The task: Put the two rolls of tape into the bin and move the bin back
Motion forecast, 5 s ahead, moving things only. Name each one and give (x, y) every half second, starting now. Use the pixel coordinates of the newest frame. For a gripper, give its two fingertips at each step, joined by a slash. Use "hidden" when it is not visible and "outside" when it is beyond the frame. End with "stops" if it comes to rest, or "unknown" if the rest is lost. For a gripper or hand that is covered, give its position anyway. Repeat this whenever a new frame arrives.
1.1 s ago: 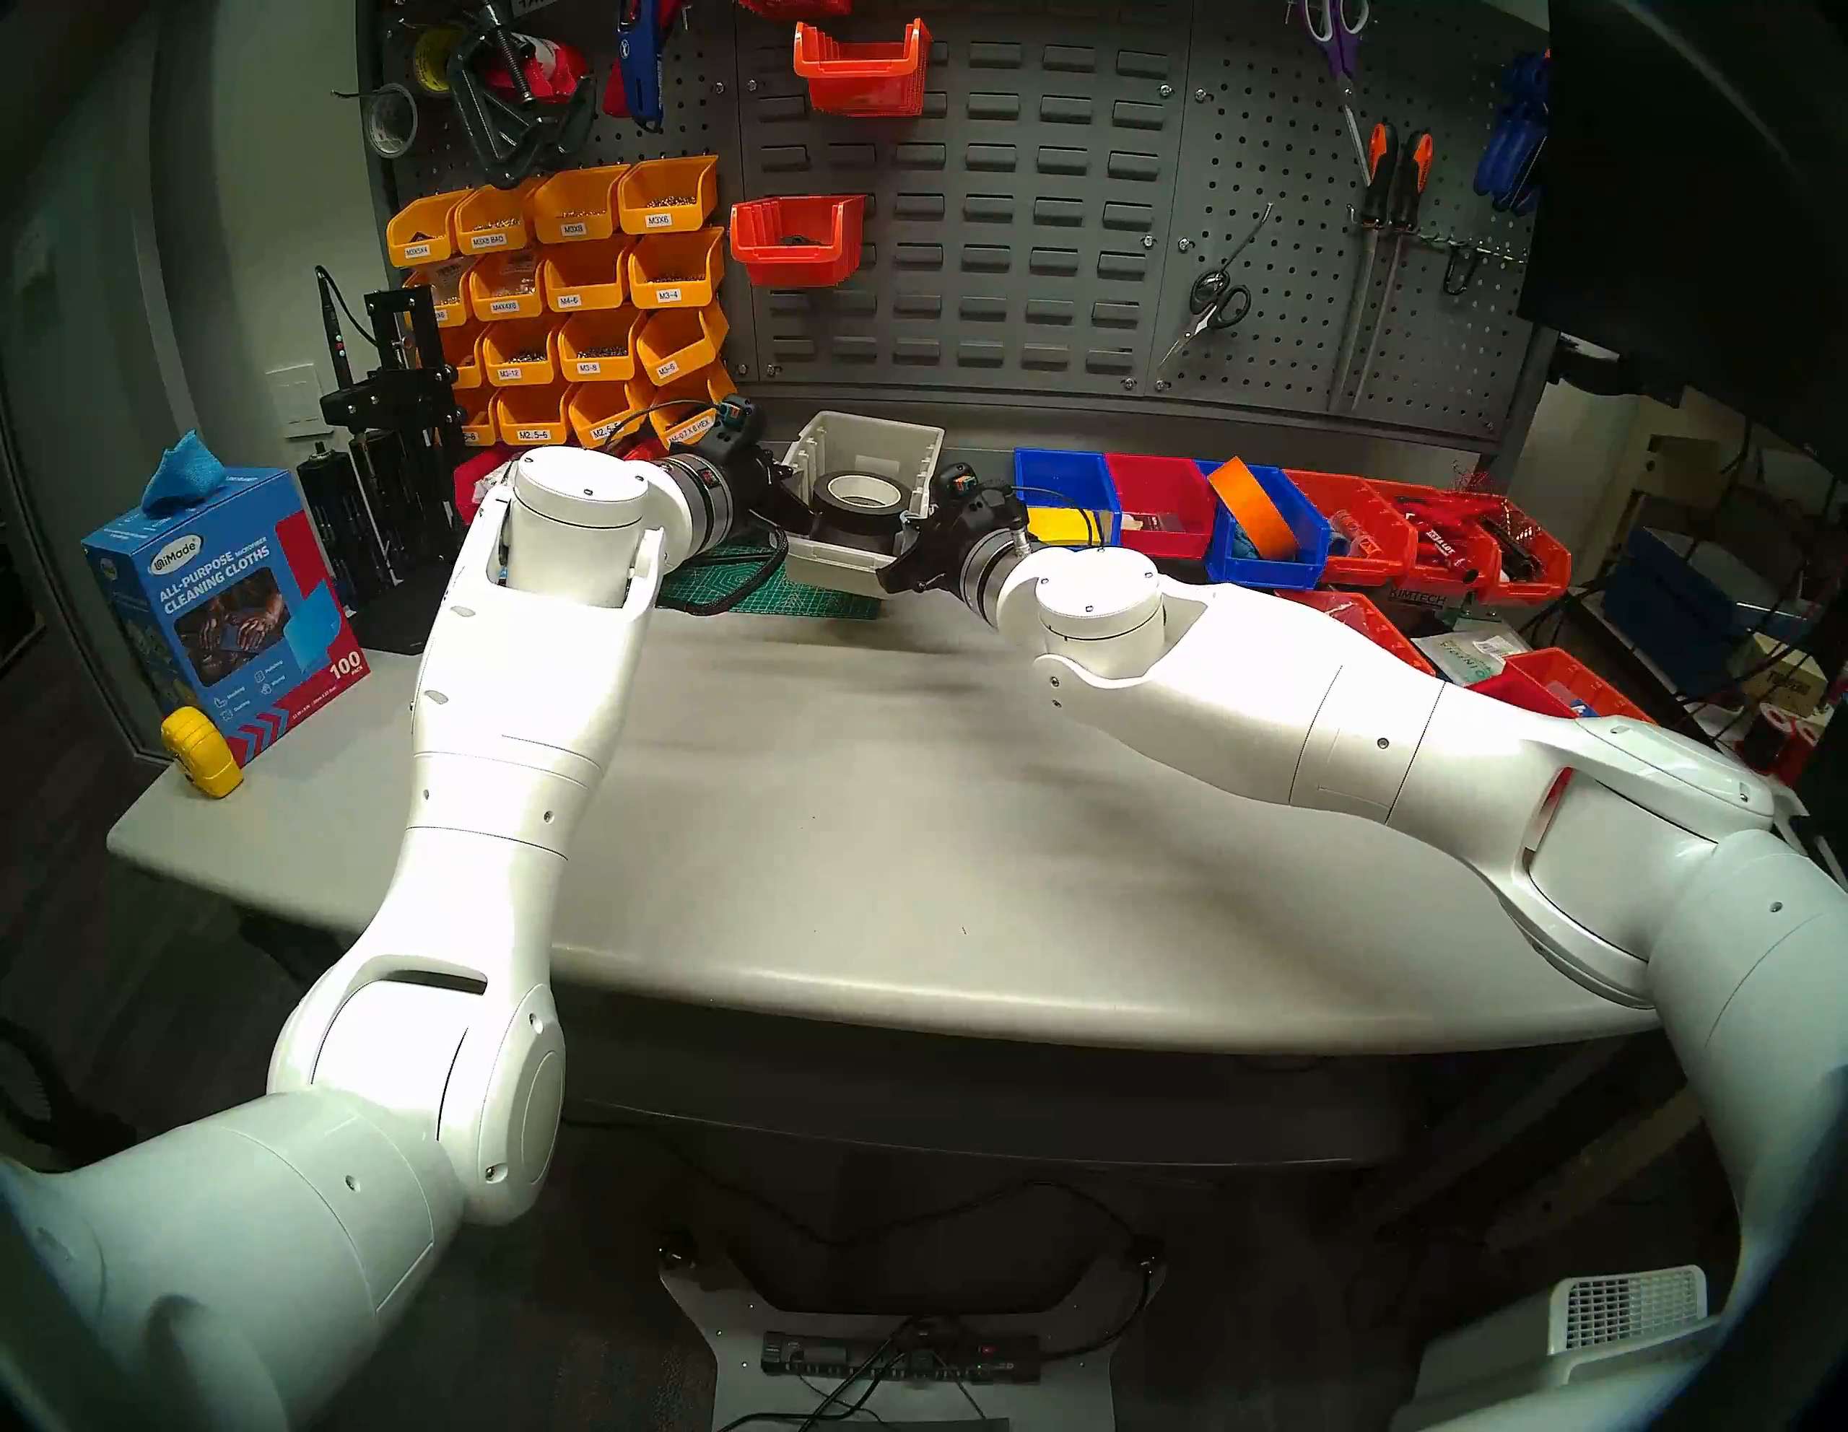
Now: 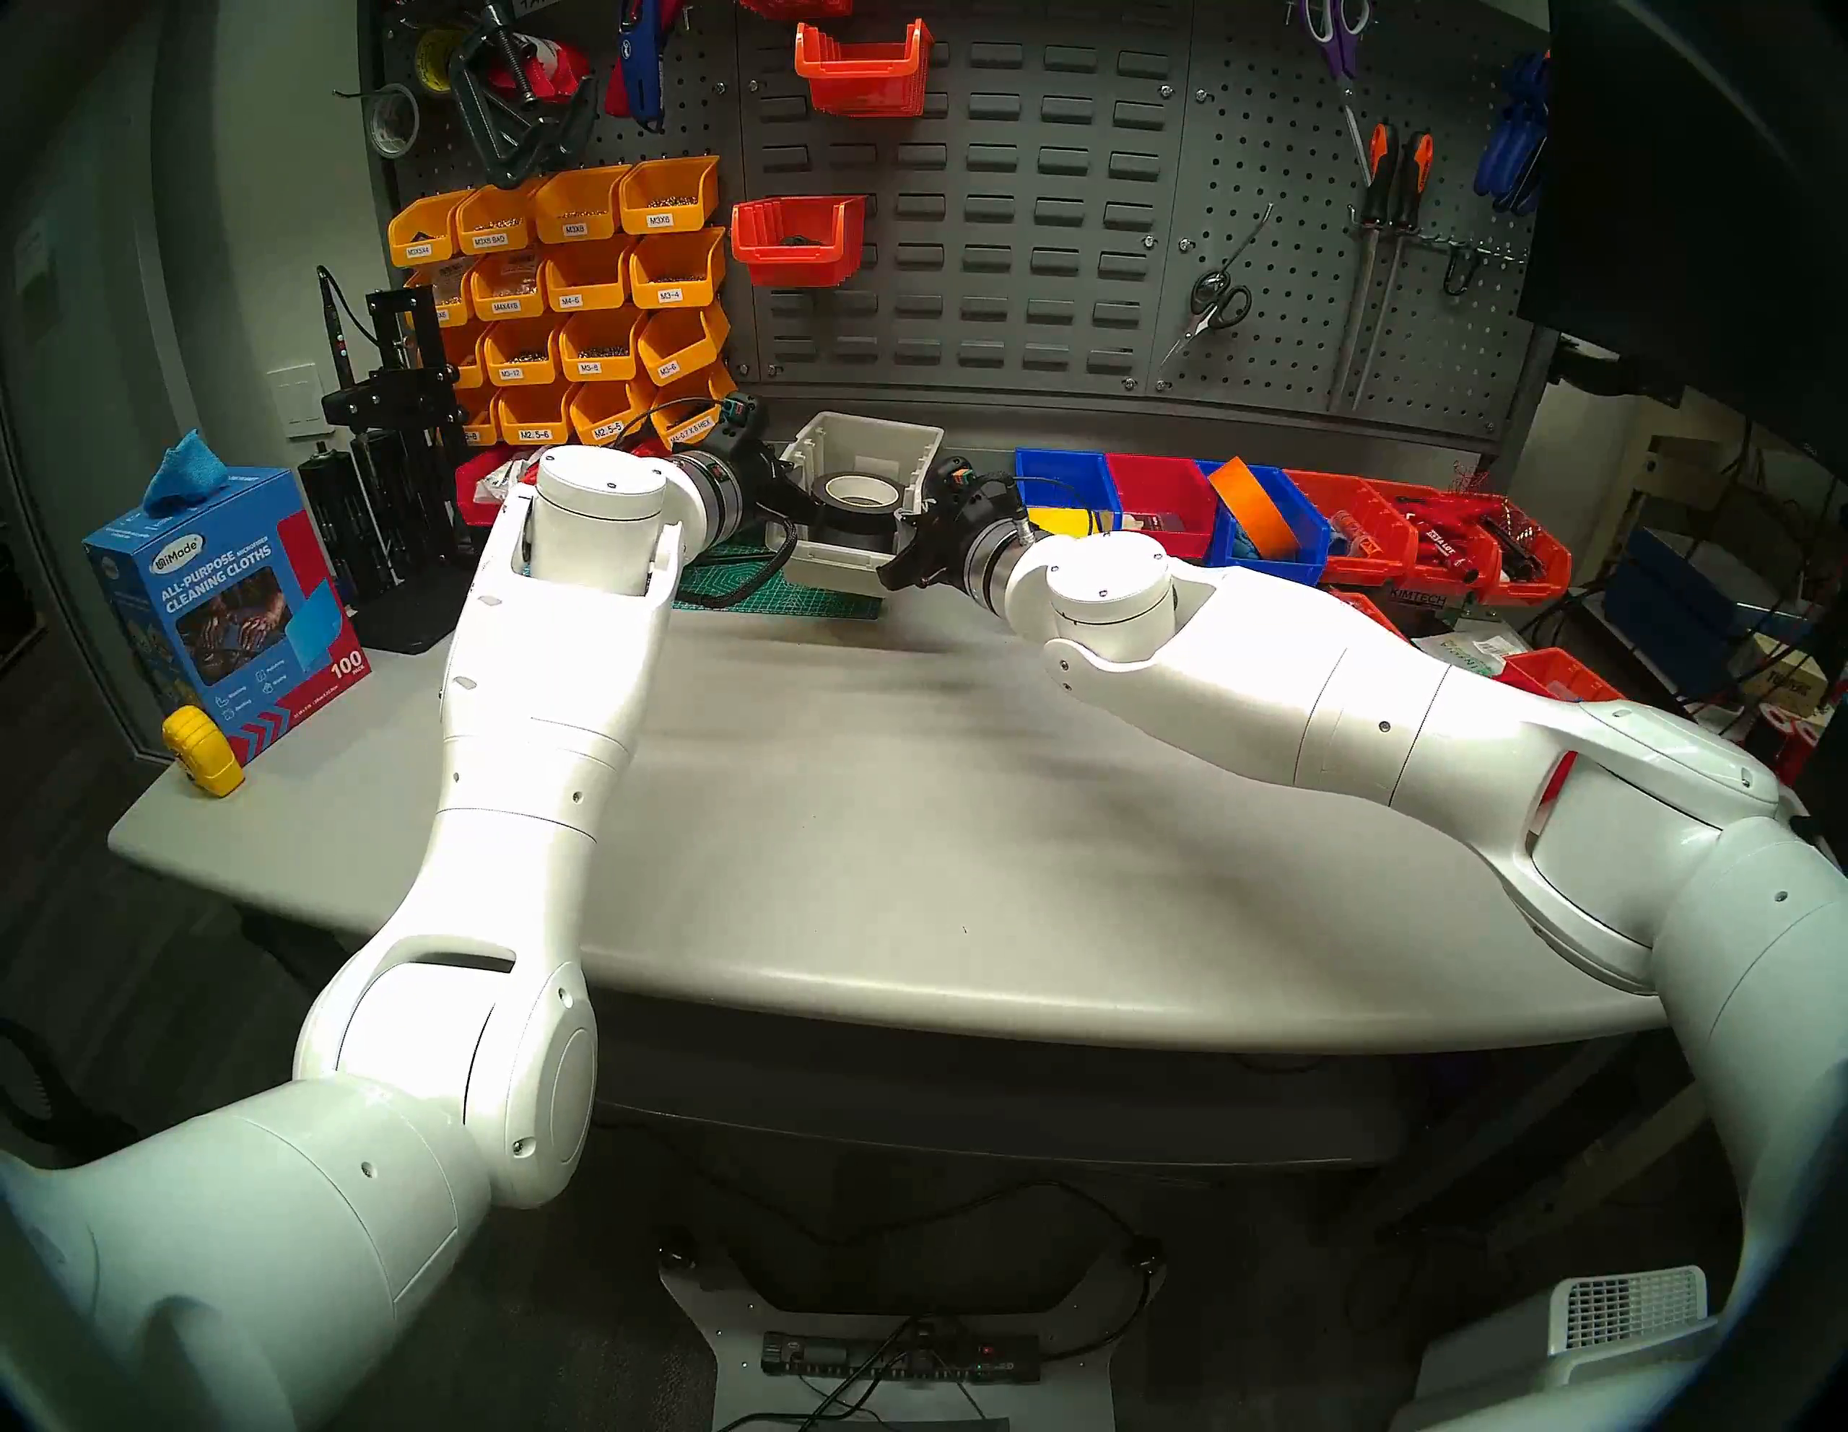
robot's left gripper: (774, 466)/(777, 467) (776, 465)/(779, 467) (770, 480)/(773, 482) (762, 487)/(765, 488) (760, 495)/(763, 496) (762, 504)/(765, 506) (763, 512)/(766, 513) (723, 489)/(795, 523) (722, 495)/(793, 531) (713, 493)/(785, 531) (700, 499)/(773, 539)
robot's right gripper: (912, 514)/(909, 515) (915, 510)/(912, 511) (909, 513)/(907, 514) (900, 517)/(898, 519) (897, 528)/(895, 530) (897, 541)/(895, 542) (899, 547)/(896, 549) (913, 547)/(846, 585) (918, 557)/(850, 595) (922, 564)/(852, 604) (943, 574)/(870, 617)

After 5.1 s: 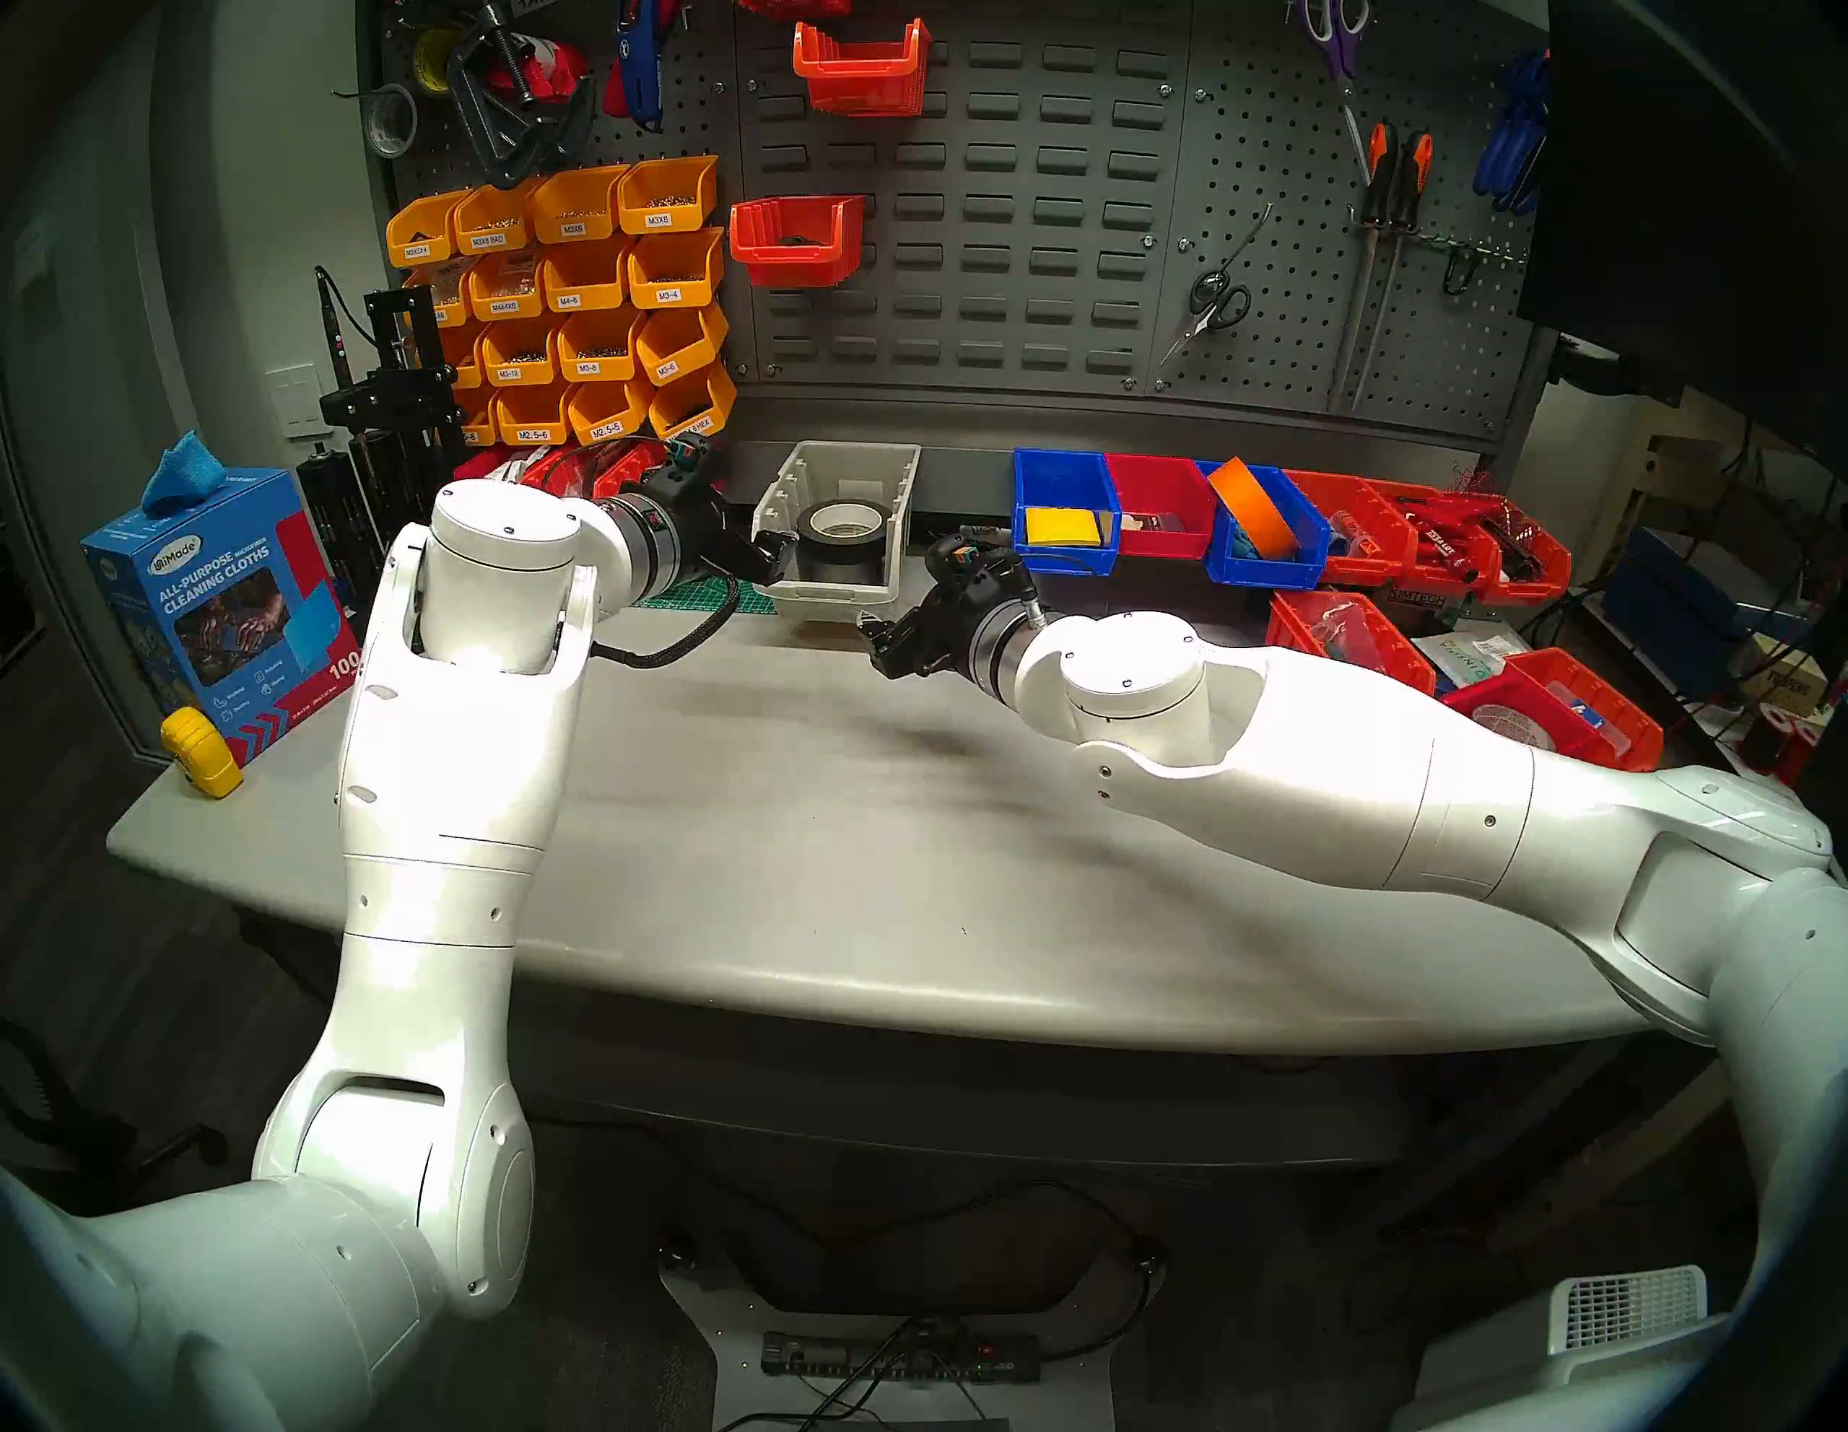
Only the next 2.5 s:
robot's left gripper: (696, 497)/(769, 538) (685, 486)/(758, 530) (666, 504)/(739, 550) (659, 493)/(731, 543) stops
robot's right gripper: (951, 577)/(878, 621) (984, 586)/(909, 632) (996, 582)/(919, 632) stops

